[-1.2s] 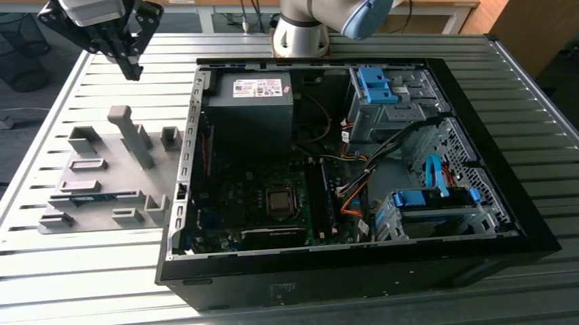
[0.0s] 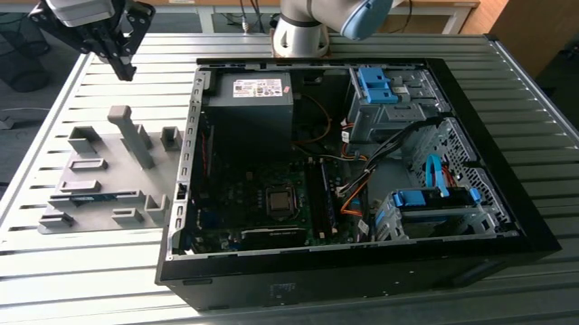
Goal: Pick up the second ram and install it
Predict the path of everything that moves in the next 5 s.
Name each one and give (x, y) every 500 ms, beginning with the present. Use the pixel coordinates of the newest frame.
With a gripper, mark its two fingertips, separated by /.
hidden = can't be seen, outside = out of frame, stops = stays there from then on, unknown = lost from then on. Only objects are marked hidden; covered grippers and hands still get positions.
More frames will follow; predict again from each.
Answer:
gripper: (131, 82)/(131, 82) (129, 82)/(129, 82) (127, 82)/(126, 82) (125, 82)/(124, 82) (122, 82)/(121, 82) (118, 82)/(117, 82) (114, 83)/(113, 83) (110, 83)/(109, 83) (105, 83)/(105, 83) (100, 83)/(100, 83) (93, 84)/(93, 84)

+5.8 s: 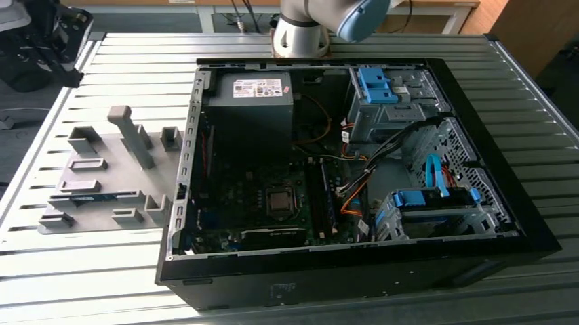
gripper: (79, 88)/(78, 88) (62, 89)/(62, 89) (53, 89)/(52, 89) stops

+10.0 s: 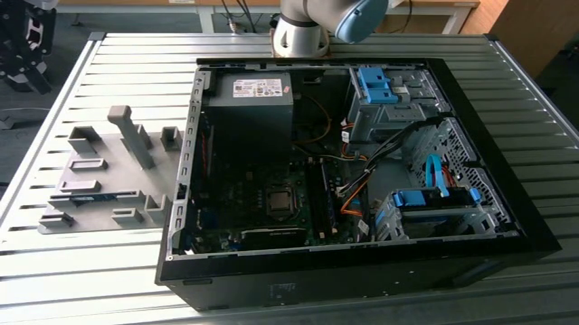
gripper: (47, 95)/(47, 95) (47, 95)/(46, 96) (47, 96)/(46, 96) (47, 98)/(47, 98) (45, 105)/(45, 105) (48, 107)/(45, 111) (50, 109)/(46, 115) (52, 108)/(41, 124) (52, 107)/(39, 125) stops

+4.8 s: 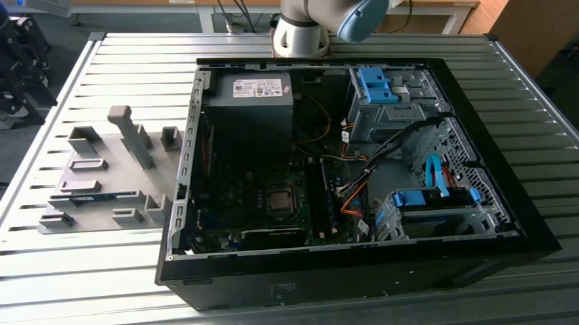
gripper: (52, 110)/(41, 128) (52, 112)/(41, 130) (53, 111)/(41, 131) (54, 111)/(42, 133) (56, 118)/(44, 140) (59, 124)/(47, 147) (59, 125)/(48, 148) (59, 125)/(48, 148) (60, 126)/(48, 149) (63, 130)/(51, 152) (65, 136)/(54, 159)

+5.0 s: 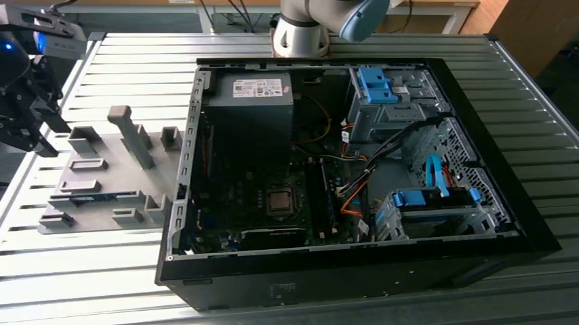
gripper: (65, 136)/(54, 159) (68, 142)/(57, 164) (69, 148)/(61, 166) (72, 151)/(63, 169) (72, 151)/(64, 169) (72, 151)/(64, 169) (74, 154)/(66, 172) (76, 160)/(68, 177) (79, 165)/(71, 182) (81, 168)/(73, 186) (81, 169)/(74, 186)

